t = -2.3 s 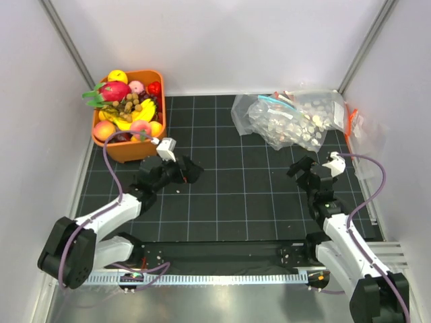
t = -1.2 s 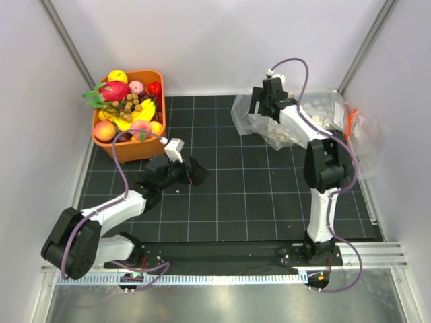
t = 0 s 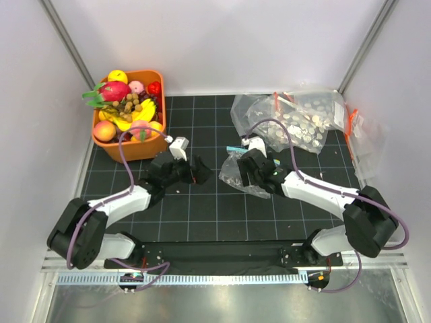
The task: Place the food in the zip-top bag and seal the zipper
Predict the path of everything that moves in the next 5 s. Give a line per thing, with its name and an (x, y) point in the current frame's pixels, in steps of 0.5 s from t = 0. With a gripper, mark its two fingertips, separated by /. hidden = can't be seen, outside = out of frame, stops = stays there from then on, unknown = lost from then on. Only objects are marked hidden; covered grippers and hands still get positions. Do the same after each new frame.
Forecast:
clear zip-top bag with blue zipper: (248, 172) (249, 173) (251, 178) (248, 179) (247, 177) (249, 176) (250, 180) (248, 185) (247, 186) (251, 184) (247, 181)
robot's left gripper: (196, 169)/(213, 171) (213, 174)/(228, 175) (223, 184)/(223, 184) (230, 203)/(242, 202) (202, 180)/(220, 177) (223, 175)/(232, 174) (236, 194)/(241, 194) (219, 191)/(230, 191) (193, 184)/(201, 182) (183, 188)/(191, 186) (192, 191)/(205, 188)
robot's right gripper: (248, 176)/(266, 171) (268, 185)/(286, 189) (266, 187)/(282, 191) (247, 167)/(262, 170) (249, 160)/(266, 163) (263, 173)/(276, 176) (259, 177)/(272, 179) (237, 170)/(251, 168) (222, 178)/(236, 174) (232, 185)/(238, 182) (238, 180)/(238, 179)

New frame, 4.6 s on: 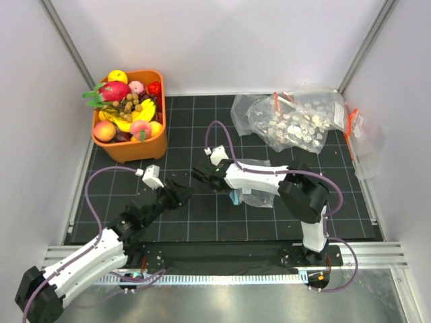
clear zip-top bag with blue zipper: (252, 183) (244, 180) (240, 178) (240, 177) (240, 178) (240, 179) (238, 180) (245, 172) (250, 168) (249, 164) (247, 163)
robot's left gripper: (184, 191)/(193, 189) (201, 185)/(214, 181) (218, 177)/(227, 174) (226, 176)/(226, 176) (228, 176)/(228, 176) (227, 177)/(228, 177) (217, 176)/(217, 176) (210, 171)/(222, 170) (190, 158)/(212, 156) (136, 139)/(160, 131) (129, 139)/(147, 132)
robot's right gripper: (236, 183)/(236, 183) (236, 178)/(236, 178) (232, 179)/(232, 179) (232, 178)/(235, 178) (232, 175)/(238, 174) (231, 172)/(236, 171) (246, 169)/(246, 169) (256, 159)/(256, 159) (255, 152)/(255, 152) (251, 150)/(251, 150) (248, 150)/(249, 150)

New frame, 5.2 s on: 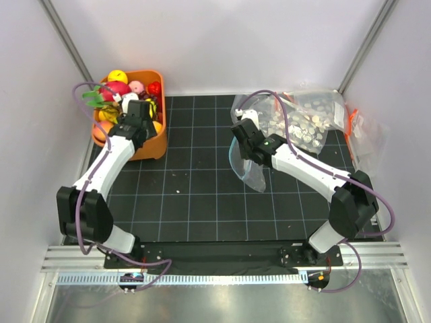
clear zip-top bag with blue zipper: (247, 163) (245, 163) (246, 163) (255, 163) (255, 162) (256, 165) (254, 165) (253, 167) (251, 169) (250, 169) (244, 171)
pink peach with green leaf: hidden (166, 125) (226, 148) (235, 156) (240, 160) (239, 161) (238, 161) (237, 161) (237, 161) hidden (233, 166)
robot's left gripper: (134, 137)/(148, 132) (162, 135)/(175, 130) (223, 157)/(232, 155) (232, 165)/(241, 162) (236, 168)/(246, 167) (232, 168)/(245, 167) (231, 168)/(239, 167) (231, 169)/(243, 168) (228, 169)/(240, 170) (228, 169)/(240, 170) (224, 166)/(238, 167)
robot's right gripper: (248, 150)/(249, 150) (246, 152)/(246, 152) (242, 151)/(242, 151) (245, 150)/(245, 150) (245, 151)/(245, 151) (248, 154)/(249, 154) (246, 154)/(246, 154) (244, 155)/(244, 155) (241, 156)/(241, 156) (238, 156)/(238, 156) (243, 160)/(244, 160)

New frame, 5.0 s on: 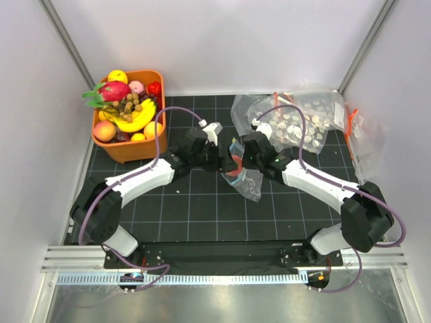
clear zip-top bag with blue zipper: (243, 172) (247, 169) (244, 171) (244, 171) (244, 171) (242, 170) (231, 157) (236, 156) (233, 160) (230, 165) (231, 165)
pink peach with green leaf: (233, 166) (234, 172) (233, 171) (232, 171) (232, 171) (231, 169) (235, 159) (244, 162) (240, 167) (236, 171) (237, 173)
robot's left gripper: (224, 166)/(238, 167) (216, 160)/(233, 162) (212, 166)/(221, 166) (216, 167)/(223, 166) (220, 168)/(223, 168) (221, 163)/(221, 163) (213, 148)/(213, 148) (218, 150)/(218, 150) (173, 140)/(195, 137) (121, 121)/(145, 109) (134, 129)/(153, 121)
robot's right gripper: (243, 160)/(244, 160) (242, 158)/(242, 158) (242, 160)/(243, 160) (241, 160)/(241, 161) (240, 161)/(240, 161) (244, 159)/(245, 159) (252, 150)/(252, 150) (242, 141)/(243, 141) (241, 152)/(242, 152) (240, 154)/(240, 154) (240, 156)/(240, 156)

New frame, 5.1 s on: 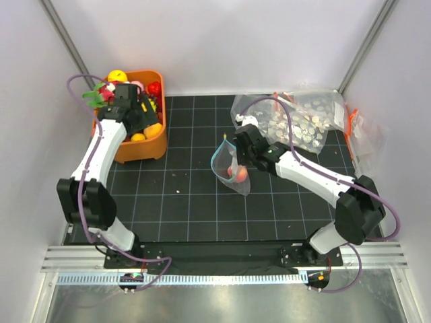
clear zip-top bag with blue zipper: (231, 166) (232, 166) (233, 166) (234, 166) (235, 165) (238, 165) (243, 166) (242, 168) (241, 168) (238, 167) (230, 162)
pink peach with green leaf: (237, 173) (238, 174) (239, 173) (239, 173) (241, 172) (245, 171) (253, 172) (252, 172) (250, 173) (245, 174) (228, 173)
orange fruit with green leaf: (153, 129) (153, 129) (161, 131) (197, 136) (218, 144) (231, 153) (234, 163) (234, 168) (234, 168) (232, 167) (230, 160)
robot's left gripper: (136, 131)/(155, 122) (144, 132)/(161, 124) (144, 126)/(157, 119) (186, 129)/(199, 125) (214, 138)/(225, 133) (223, 154)/(233, 149) (227, 161)/(242, 156) (217, 152)/(238, 150) (212, 162)/(226, 161) (219, 164)/(220, 164) (221, 156)/(221, 156)

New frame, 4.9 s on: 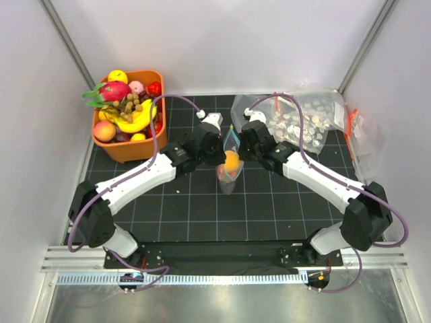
pink peach with green leaf: (227, 172) (234, 175) (237, 178) stops
orange fruit with green leaf: (230, 161) (232, 155) (236, 159) stops
dark red plum: (122, 137) (122, 137) (122, 137) hidden (122, 137) (122, 137) (122, 138) (138, 127) (200, 137) (227, 161) (227, 172)
robot's left gripper: (225, 156)/(225, 156) (212, 157)/(213, 157) (215, 159)/(217, 159) (152, 137)/(176, 130) (107, 128)/(133, 122) (105, 141)/(126, 136) (114, 140)/(125, 138) (132, 130)/(142, 125) (198, 138)/(207, 136) (222, 160)/(232, 160) (209, 155)/(231, 157)

